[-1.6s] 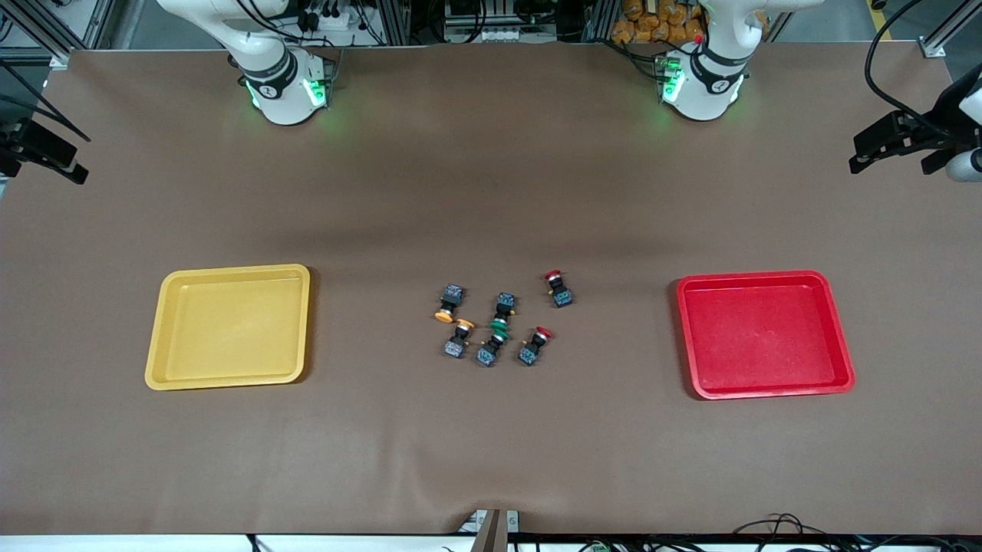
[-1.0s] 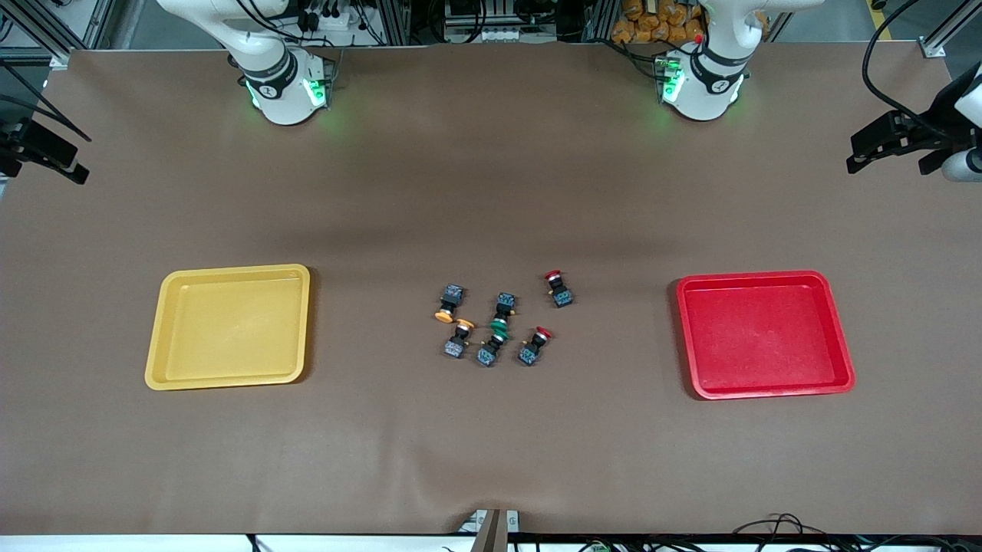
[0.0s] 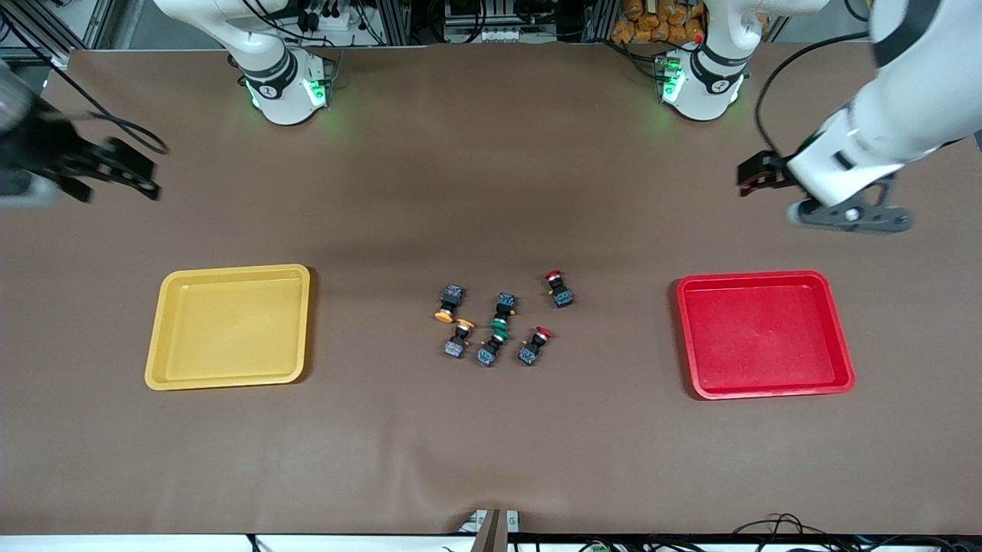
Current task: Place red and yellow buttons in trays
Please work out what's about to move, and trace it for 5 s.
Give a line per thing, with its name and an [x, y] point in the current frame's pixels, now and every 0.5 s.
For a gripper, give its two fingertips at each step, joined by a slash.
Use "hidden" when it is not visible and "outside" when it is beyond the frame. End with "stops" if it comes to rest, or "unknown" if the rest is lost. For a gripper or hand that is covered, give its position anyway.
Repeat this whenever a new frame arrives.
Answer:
yellow push button: [450, 304] [450, 304] [450, 304] [450, 304] [450, 304] [429, 302] [393, 302] [319, 307] [245, 313] [226, 317] [253, 319]
red push button: [558, 288] [558, 288] [558, 288] [558, 288] [558, 288] hidden hidden hidden [578, 274] [625, 285] [712, 305]
robot's left gripper: [743, 192]/[803, 198] [672, 222]/[726, 225] [633, 261]/[682, 261] [596, 271]/[641, 268] [552, 281]/[591, 273] [546, 292]/[584, 282] [544, 294]/[581, 284] [551, 295]/[569, 291] [555, 285]/[575, 280] [626, 291]/[648, 290] [699, 304]/[720, 309]
robot's right gripper: [93, 197]/[156, 195] [239, 287]/[292, 278] [363, 302]/[409, 305] [415, 304]/[454, 314] [425, 304]/[462, 314] [436, 306]/[455, 310] [382, 300]/[398, 302] [261, 313]/[279, 311] [198, 319]/[215, 314] [227, 329]/[242, 325] [247, 328]/[261, 324]

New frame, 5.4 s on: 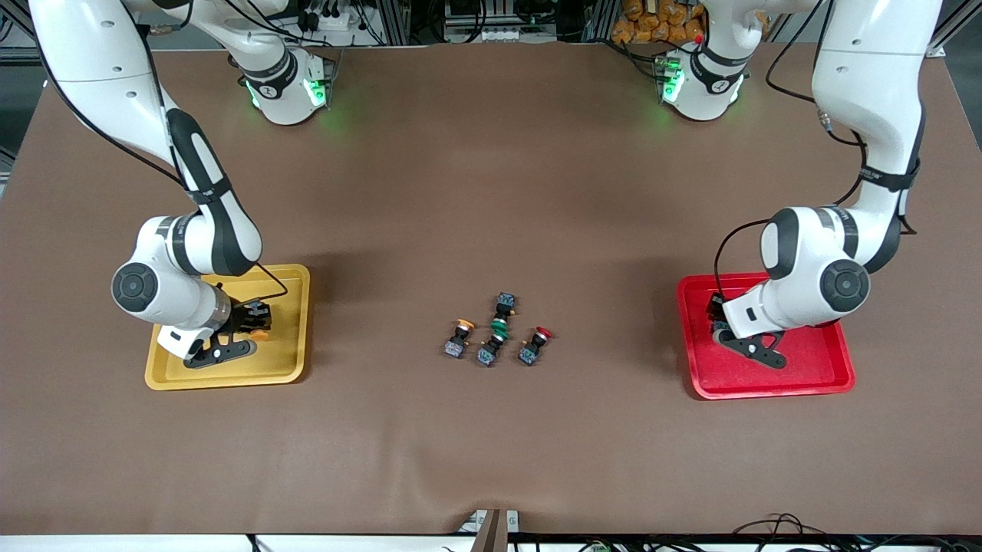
yellow push button: [459, 339] [459, 339] [459, 339] [459, 339] [459, 339] [459, 339] [459, 339] [453, 341] [419, 344] [295, 332] [171, 329]
robot's left gripper: [712, 317]/[730, 326] [710, 319]/[728, 328] [704, 316]/[738, 332] [703, 318]/[742, 338] [700, 316]/[740, 337] [697, 315]/[738, 336] [686, 312]/[728, 331] [669, 308]/[713, 325] [635, 300]/[679, 317] [576, 310]/[617, 331] [557, 315]/[595, 338]
robot's right gripper: [250, 329]/[265, 325] [235, 332]/[274, 322] [270, 321]/[314, 319] [358, 311]/[401, 320] [402, 333]/[443, 344] [424, 345]/[463, 353] [429, 347]/[466, 354] [441, 354]/[459, 357] [409, 358]/[427, 361] [286, 349]/[308, 347] [170, 349]/[190, 341]

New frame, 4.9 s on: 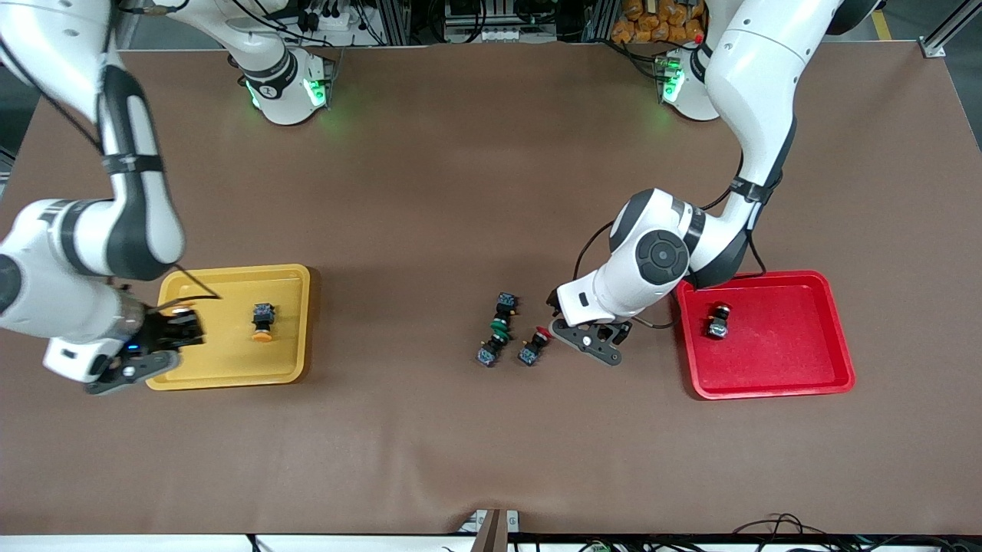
yellow push button: [176, 328] [171, 334] [209, 334] [218, 333] stops
red push button: [534, 347] [534, 347] [534, 347] [534, 347] [534, 347] [535, 350] [561, 358] [650, 339] [733, 328] [774, 320] [780, 328]
robot's left gripper: [556, 314]/[595, 336] [538, 326]/[574, 348] [519, 330]/[550, 351] [525, 334]/[553, 355] [524, 335]/[545, 351] [531, 342]/[542, 351] [553, 351]/[566, 359] [644, 328]/[660, 335] [735, 319]/[749, 327] [796, 303]/[809, 311] [778, 321]/[790, 330]
robot's right gripper: [182, 346]/[203, 338] [168, 359]/[186, 350] [209, 350]/[225, 343] [198, 354]/[229, 341] [187, 338]/[229, 324] [170, 291]/[218, 280] [92, 205]/[156, 196] [52, 191]/[120, 184] [38, 184]/[108, 178] [29, 175]/[96, 172] [31, 172]/[97, 169]

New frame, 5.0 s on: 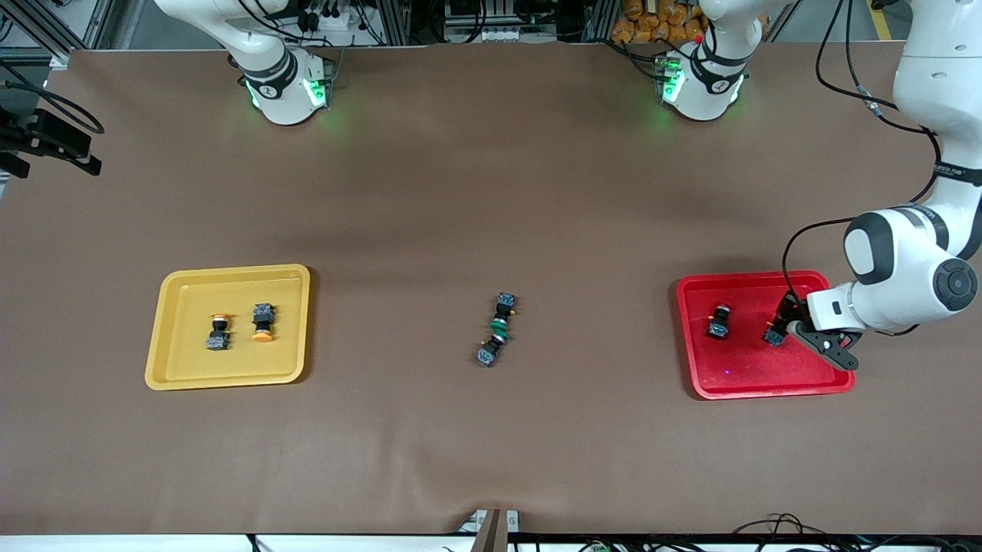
robot's left gripper: [778, 321]/[789, 330] [776, 326]/[791, 336] [775, 326]/[812, 353] [792, 329]/[831, 360] [804, 325]/[846, 357] [800, 299]/[847, 332] [788, 227]/[845, 250] [824, 171]/[891, 185] [852, 189]/[918, 195] [840, 201]/[904, 204] [852, 184]/[918, 183]
robot's right gripper: [31, 172]/[97, 169] [32, 173]/[98, 170] [33, 172]/[99, 170] [33, 172]/[99, 170] [35, 172]/[101, 169] [39, 172]/[104, 169] [42, 172]/[107, 169] [42, 172]/[107, 169] [42, 172]/[107, 169] [42, 174]/[107, 171] [59, 199]/[122, 194]

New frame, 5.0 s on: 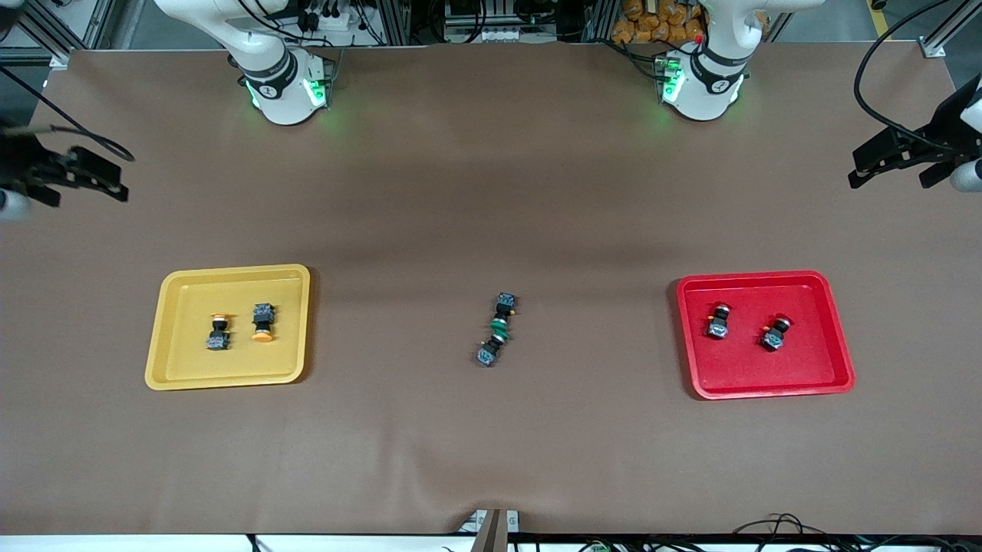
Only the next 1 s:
robot's right gripper: [61, 200]/[123, 195] [89, 227]/[148, 221] [82, 226]/[141, 220]

